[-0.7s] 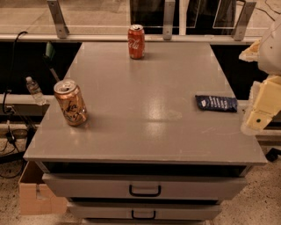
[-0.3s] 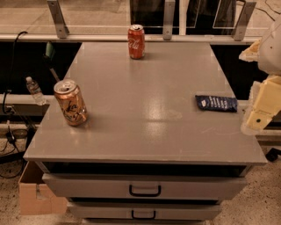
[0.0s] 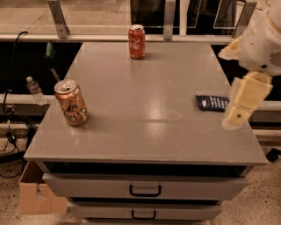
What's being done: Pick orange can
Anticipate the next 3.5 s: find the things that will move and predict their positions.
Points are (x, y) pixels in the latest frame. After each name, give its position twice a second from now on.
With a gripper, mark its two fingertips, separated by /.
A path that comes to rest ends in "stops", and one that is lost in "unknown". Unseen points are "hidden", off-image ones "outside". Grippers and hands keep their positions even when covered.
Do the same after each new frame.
robot gripper: (229, 126)/(220, 54) (166, 117)/(154, 50) (139, 114)/(128, 50) (127, 115)/(118, 53) (106, 116)/(99, 61) (86, 121)/(80, 68) (71, 120)/(70, 77) (61, 117)/(65, 83)

